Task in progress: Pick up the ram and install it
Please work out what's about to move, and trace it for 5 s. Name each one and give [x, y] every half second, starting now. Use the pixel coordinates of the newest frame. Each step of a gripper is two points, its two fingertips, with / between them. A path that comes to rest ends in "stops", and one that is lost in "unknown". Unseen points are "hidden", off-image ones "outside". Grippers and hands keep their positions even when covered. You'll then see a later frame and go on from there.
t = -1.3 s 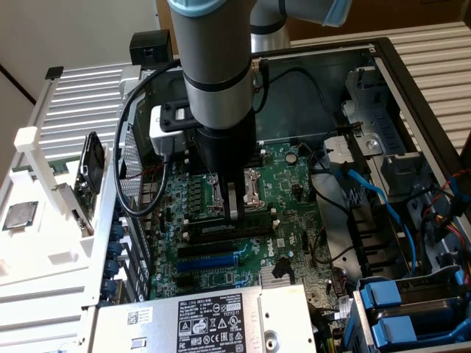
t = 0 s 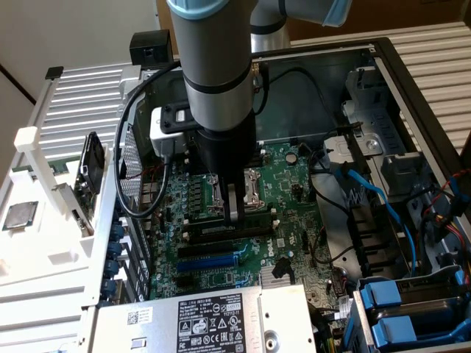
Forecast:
black two-finger gripper: [235, 229]/[234, 224] [235, 229]/[234, 224] [235, 229]/[234, 224] [235, 229]/[234, 224] [235, 229]/[234, 224] [235, 230]/[234, 222] [234, 227]/[234, 219] [234, 224]/[233, 216] [234, 221]/[233, 213] stops

